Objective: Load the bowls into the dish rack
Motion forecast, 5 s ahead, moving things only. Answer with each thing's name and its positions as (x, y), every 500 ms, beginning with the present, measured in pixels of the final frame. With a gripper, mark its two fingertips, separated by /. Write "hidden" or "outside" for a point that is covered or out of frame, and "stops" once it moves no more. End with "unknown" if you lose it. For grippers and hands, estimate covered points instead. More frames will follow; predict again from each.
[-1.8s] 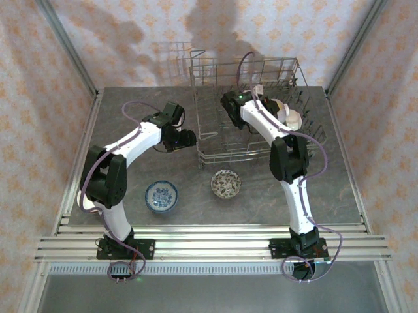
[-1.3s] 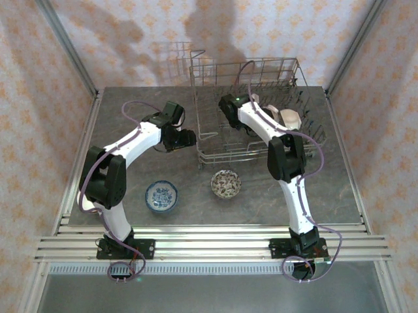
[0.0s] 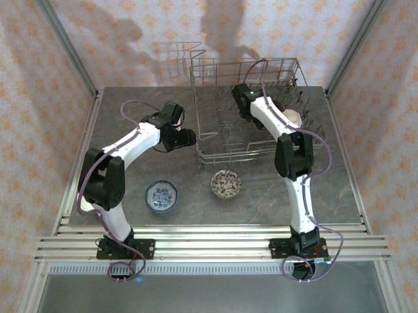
wire dish rack: (256, 112) (256, 112) (256, 112) (256, 112) (257, 111) (258, 111) (259, 110) (261, 110) (265, 110) (268, 110) (270, 110)
pale pink bowl: hidden hidden hidden hidden (273, 117) (275, 117) (276, 117) (277, 118) (280, 118) (282, 119) (284, 119)
cream white bowl: (291, 121) (292, 121) (293, 121) (293, 121) hidden hidden hidden hidden hidden (306, 121) (308, 121)
robot's left gripper: (179, 146)/(193, 142) (179, 146)/(193, 143) (179, 146)/(193, 143) (179, 145)/(193, 142) (179, 145)/(193, 143) (181, 144)/(195, 141) (181, 144)/(195, 141) (183, 144)/(197, 140) (186, 141)/(200, 137) (186, 141)/(200, 137) (197, 129)/(212, 127)
robot's right gripper: (270, 120)/(281, 112) (268, 122)/(280, 112) (267, 122)/(282, 109) (252, 121)/(267, 108) (259, 117)/(275, 105) (260, 118)/(275, 108) (262, 116)/(273, 108) (264, 115)/(277, 109) (268, 114)/(282, 109) (274, 113)/(288, 109) (275, 113)/(289, 109)

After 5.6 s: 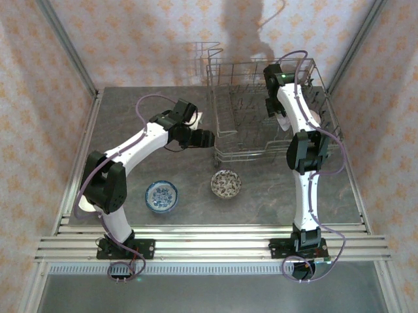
pale pink bowl: (286, 119) (287, 119) (288, 118) (291, 117) (294, 116) (297, 116) (300, 117) stops
cream white bowl: (310, 121) (311, 121) (313, 121) (315, 121) (316, 122) (317, 124) (318, 127) stops
robot's left gripper: (198, 144)/(212, 144) (203, 144)/(217, 143) (206, 147)/(219, 145) (206, 142)/(219, 139) (207, 139)/(218, 137) stops
robot's right gripper: (277, 114)/(290, 110) (278, 114)/(291, 110) (279, 114)/(292, 109) (282, 113)/(295, 108) (284, 112)/(296, 107) (286, 112)/(298, 107) (305, 99)/(318, 95) (307, 107)/(320, 104) (306, 108)/(324, 105) (310, 107)/(322, 106) (309, 111)/(320, 111)

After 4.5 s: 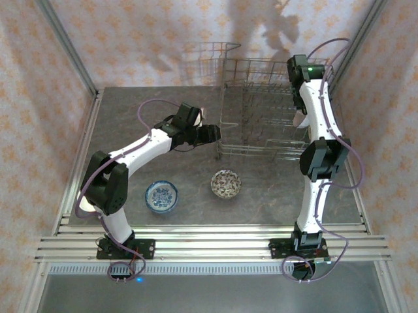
wire dish rack: (280, 108) (280, 108) (280, 108) (280, 108) (280, 108) (280, 108) (280, 108) (279, 108) (268, 110) (258, 112) (257, 113)
pale pink bowl: (304, 118) (303, 118) (302, 118) (299, 117) (299, 117) (298, 117) (298, 117) (295, 116) (290, 112) (290, 101) (290, 99)
cream white bowl: (318, 130) (318, 130) hidden hidden (317, 127) (317, 127) (317, 127) (316, 127) (307, 126) hidden hidden
robot's left gripper: (207, 138)/(218, 135) (208, 139)/(219, 136) (208, 140)/(219, 136) (209, 140)/(219, 136) (201, 139)/(215, 135) (198, 98)/(216, 97) (214, 93)/(224, 94) (219, 94)/(220, 94) (209, 101)/(209, 101) (196, 108)/(196, 108) (190, 108)/(197, 105)
robot's right gripper: (310, 107)/(322, 106) (309, 111)/(320, 111) (311, 113)/(315, 112) (314, 111)/(314, 111) (312, 110)/(312, 110) (314, 109)/(314, 109) (315, 109)/(315, 109) (312, 109)/(312, 109) (302, 105)/(302, 105) (302, 92)/(302, 92) (297, 100)/(297, 100)

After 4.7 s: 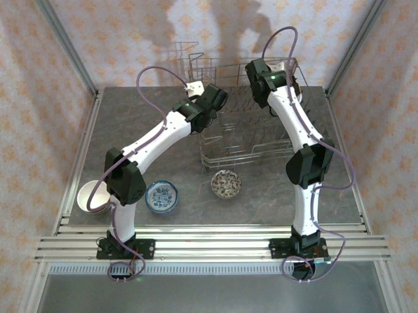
pale pink bowl: (291, 95) (289, 101) (287, 108) (284, 112) (281, 116) (278, 119) (276, 124) (275, 128) (275, 128) hidden hidden
robot's left gripper: (196, 108)/(196, 108) (182, 106)/(197, 101) (174, 101)/(193, 94) (167, 105)/(187, 97) (165, 105)/(185, 97) (163, 110)/(184, 102) (157, 115)/(178, 108) (148, 141)/(168, 133) (138, 174)/(156, 169) (138, 193)/(153, 189) (139, 201)/(154, 197)
robot's right gripper: (298, 91)/(298, 91) (295, 102)/(295, 102) (290, 104)/(290, 104) (282, 106)/(282, 106) (280, 112)/(281, 109) (271, 118)/(276, 111) (270, 119)/(280, 112) (273, 110)/(290, 104) (270, 130)/(287, 126) (269, 133)/(285, 129) (266, 136)/(281, 131)

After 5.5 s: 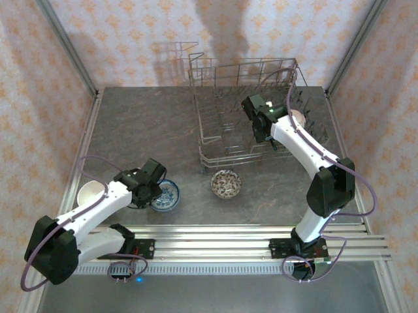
blue and white floral bowl: (163, 195) (169, 191) (173, 188) stops
blue and orange patterned bowl: (163, 198) (169, 193) (173, 191) stops
robot's left gripper: (147, 199)/(154, 194) (156, 194)/(165, 187) (154, 185)/(167, 180) (156, 181)/(169, 180) (158, 184)/(165, 183) (158, 190)/(162, 189) (159, 191)/(161, 190) (154, 194)/(163, 192) (158, 193)/(163, 193) (160, 192)/(164, 191) (162, 192)/(162, 192)

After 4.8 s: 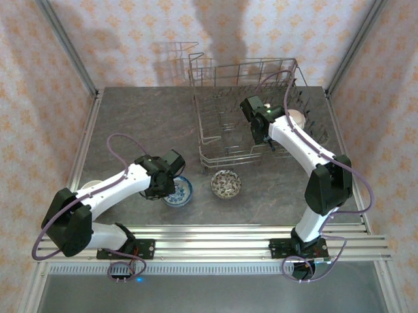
blue and white floral bowl: (176, 190) (176, 186) (167, 162) (177, 119) (193, 100) (207, 97) (214, 98) (217, 98) (218, 98) (226, 99) (239, 100)
robot's left gripper: (161, 193)/(162, 193) (162, 187)/(162, 187) (151, 168)/(151, 168) (157, 122)/(157, 122) (179, 94)/(179, 94) (194, 99)/(194, 99) (198, 99)/(198, 99) (201, 99)/(201, 99) (202, 99)/(202, 99) (205, 101)/(209, 100) (201, 99)/(217, 97)
robot's right gripper: (264, 137)/(279, 133) (262, 138)/(277, 134) (252, 127)/(268, 125) (235, 110)/(248, 108) (221, 104)/(232, 102) (219, 95)/(227, 95) (224, 96)/(228, 96) (226, 97)/(232, 98) (230, 99)/(233, 99) (238, 99)/(238, 99) (262, 101)/(262, 101)

